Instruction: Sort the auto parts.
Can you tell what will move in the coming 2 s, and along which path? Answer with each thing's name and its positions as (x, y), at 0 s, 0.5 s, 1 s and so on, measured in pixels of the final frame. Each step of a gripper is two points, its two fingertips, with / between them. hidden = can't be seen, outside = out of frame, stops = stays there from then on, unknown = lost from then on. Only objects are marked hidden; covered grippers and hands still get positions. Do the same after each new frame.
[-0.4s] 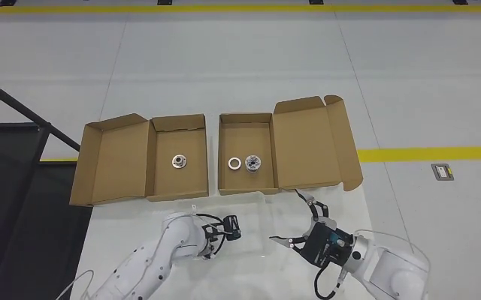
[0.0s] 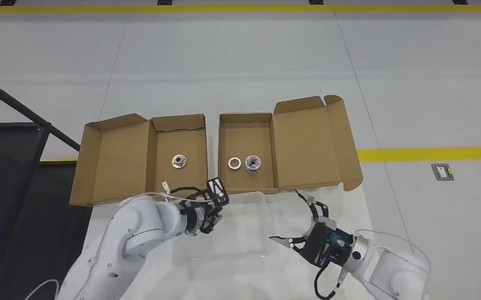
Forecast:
silver metal flange: (179, 161) (179, 161) (186, 163) (193, 165) (200, 167)
robot's left gripper: (222, 214)/(222, 215) (186, 154)/(187, 155) (188, 160)/(188, 160) (189, 156)/(204, 164) (183, 141)/(205, 155)

